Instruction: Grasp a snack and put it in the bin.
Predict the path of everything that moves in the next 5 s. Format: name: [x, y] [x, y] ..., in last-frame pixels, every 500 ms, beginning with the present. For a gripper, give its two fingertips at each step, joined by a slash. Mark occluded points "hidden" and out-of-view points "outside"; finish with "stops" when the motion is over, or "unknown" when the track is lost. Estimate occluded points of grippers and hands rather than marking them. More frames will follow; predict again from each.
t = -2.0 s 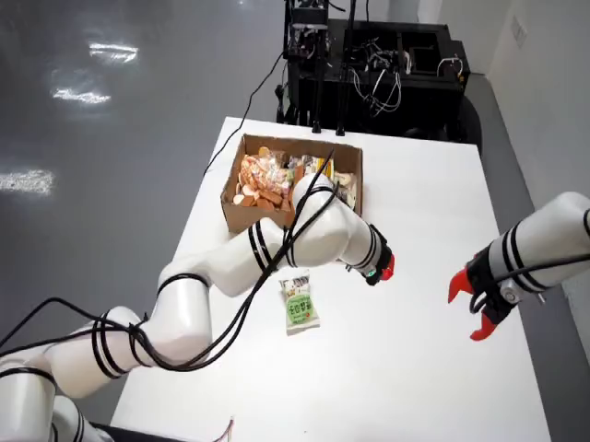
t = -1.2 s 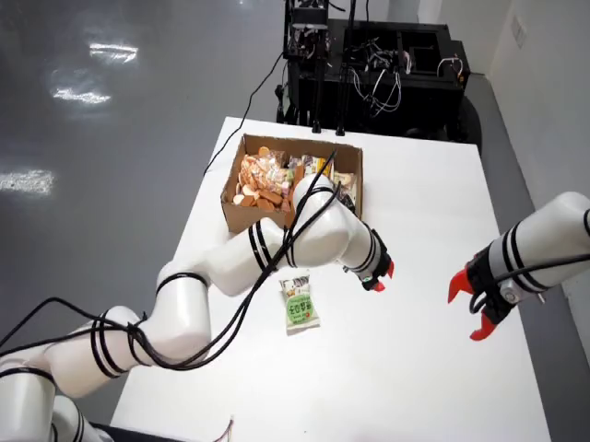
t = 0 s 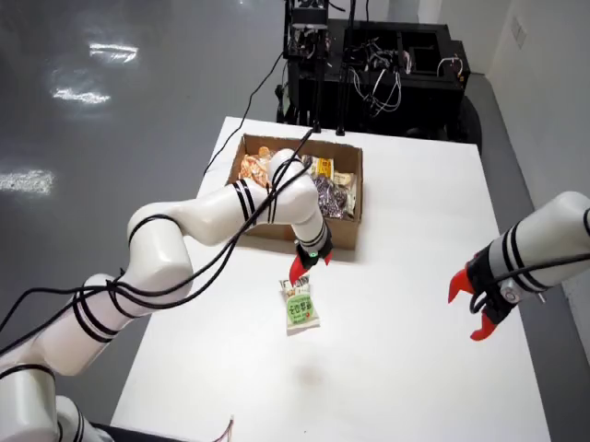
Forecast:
green and white snack packet: [300, 305] [300, 305] [300, 305] [300, 305] [302, 304] [304, 303] [309, 297] [319, 266] [323, 233] [327, 201] [325, 171]
left gripper: [293, 286]/[326, 265] [288, 303]/[320, 287] [286, 306]/[317, 291] [283, 309]/[314, 295] [289, 311]/[312, 299] [292, 312]/[309, 302] [302, 303]/[312, 296] [314, 273]/[322, 267] [320, 237]/[327, 231] [325, 201]/[330, 195] [325, 169]/[330, 165]

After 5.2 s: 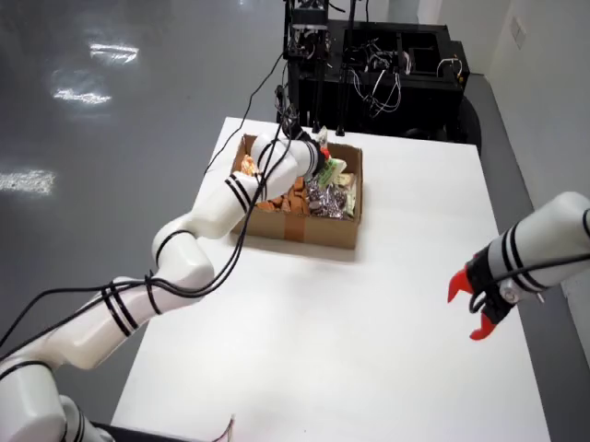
green and white snack packet: [324, 159] [321, 177] [318, 195] stops
left gripper: [324, 157]/[329, 154] [317, 151]/[328, 151] [309, 145]/[326, 148] [317, 157]/[329, 161] [333, 195]/[339, 192] [339, 241]/[344, 237] [345, 286]/[349, 282] [337, 320]/[342, 315] [334, 338]/[339, 333] [334, 341]/[339, 336] [333, 333]/[339, 328]

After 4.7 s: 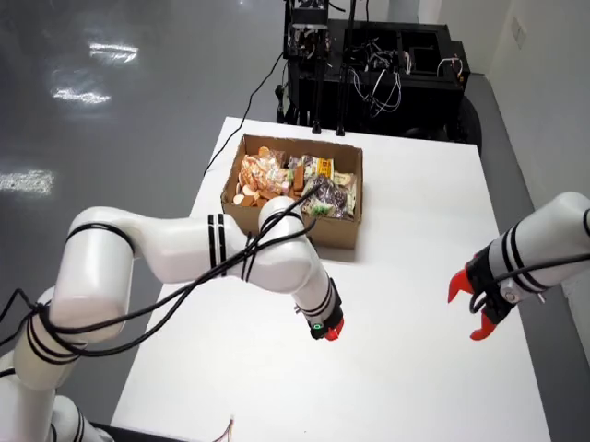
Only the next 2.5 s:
left gripper: [333, 340]/[338, 335] [334, 328]/[339, 324] [335, 317]/[340, 312] stops

